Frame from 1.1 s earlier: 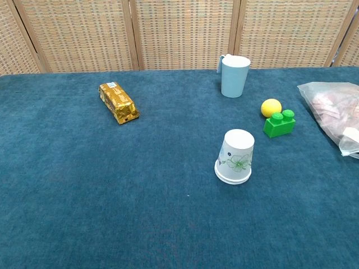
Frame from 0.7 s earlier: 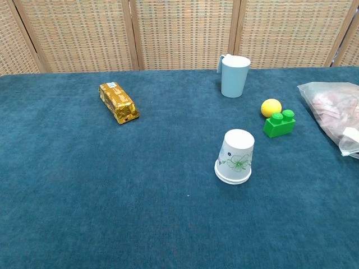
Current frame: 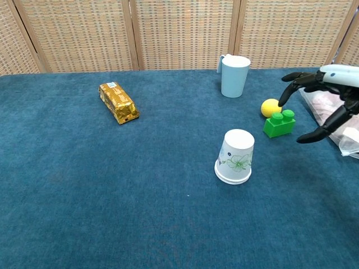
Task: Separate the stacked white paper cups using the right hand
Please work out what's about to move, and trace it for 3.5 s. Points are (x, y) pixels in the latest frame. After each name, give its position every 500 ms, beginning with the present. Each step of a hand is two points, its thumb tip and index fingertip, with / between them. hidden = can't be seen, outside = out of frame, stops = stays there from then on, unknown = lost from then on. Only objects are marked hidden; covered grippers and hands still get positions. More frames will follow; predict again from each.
white paper cup with green flower: (235, 156) (235, 156) (235, 156) (233, 154) (231, 141) (214, 112) (196, 122) (190, 151)
right robot hand: (298, 141)/(280, 105) (255, 152)/(241, 120) (245, 152)/(233, 124) (242, 152)/(233, 127) (241, 140)/(232, 115) (224, 109)/(216, 82) (204, 120)/(195, 94) (203, 143)/(186, 101)

